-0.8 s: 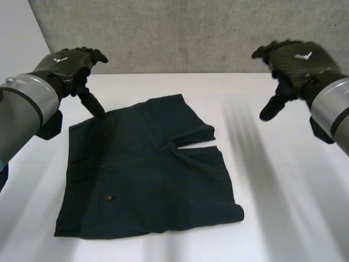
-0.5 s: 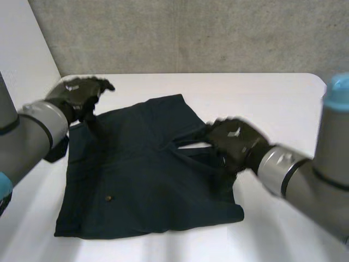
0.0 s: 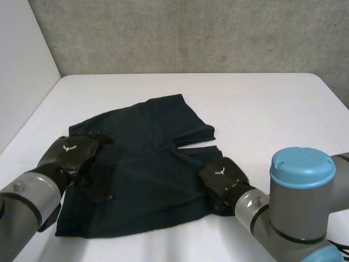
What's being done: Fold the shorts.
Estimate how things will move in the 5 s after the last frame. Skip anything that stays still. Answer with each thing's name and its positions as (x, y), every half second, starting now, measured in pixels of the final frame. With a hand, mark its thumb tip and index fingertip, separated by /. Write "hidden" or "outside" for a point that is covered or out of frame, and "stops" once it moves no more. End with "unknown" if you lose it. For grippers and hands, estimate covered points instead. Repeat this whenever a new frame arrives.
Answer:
dark green shorts: (143, 171) (146, 158) (146, 157) (146, 157) (150, 142) (159, 138) (186, 174) (197, 182) (195, 171) (184, 157) (184, 153)
left robot hand: (99, 200)/(112, 141) (88, 237)/(104, 184) (91, 226)/(103, 192) (87, 206)/(95, 186) (155, 149)/(168, 128) (202, 113)/(218, 90) (160, 162)/(174, 128) (142, 171)/(155, 134) (142, 153)/(151, 119) (136, 118)/(143, 86) (131, 192)/(135, 161)
right robot hand: (216, 208)/(203, 184) (220, 164)/(213, 145) (219, 162)/(210, 139) (217, 157)/(205, 123) (242, 157)/(234, 116) (262, 160)/(257, 116) (265, 177)/(252, 145) (260, 189)/(246, 160) (249, 197)/(240, 165) (231, 163)/(225, 145) (238, 146)/(233, 129)

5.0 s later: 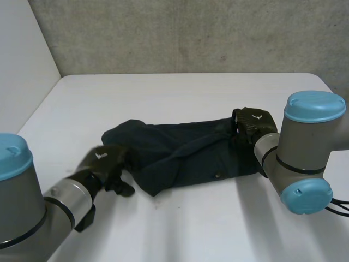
dark green shorts: (184, 153) (187, 150) (185, 148) (179, 128) (180, 154) (180, 35) (180, 122) (176, 129) (172, 135) (173, 134) (174, 131)
left robot hand: (131, 192)/(135, 161) (135, 179)/(137, 158) (130, 161)/(135, 144) (108, 112)/(117, 94) (121, 148)/(129, 134) outside (125, 159)/(139, 135) (115, 172)/(125, 144) (104, 185)/(111, 154) (108, 178)/(115, 157) (106, 164)/(113, 147)
right robot hand: (238, 146)/(233, 129) (238, 148)/(233, 133) (236, 149)/(231, 133) (255, 98)/(245, 81) (242, 144)/(233, 128) outside (237, 153)/(225, 130) (237, 165)/(225, 137) (238, 178)/(225, 144) (240, 176)/(225, 143) (238, 170)/(225, 144)

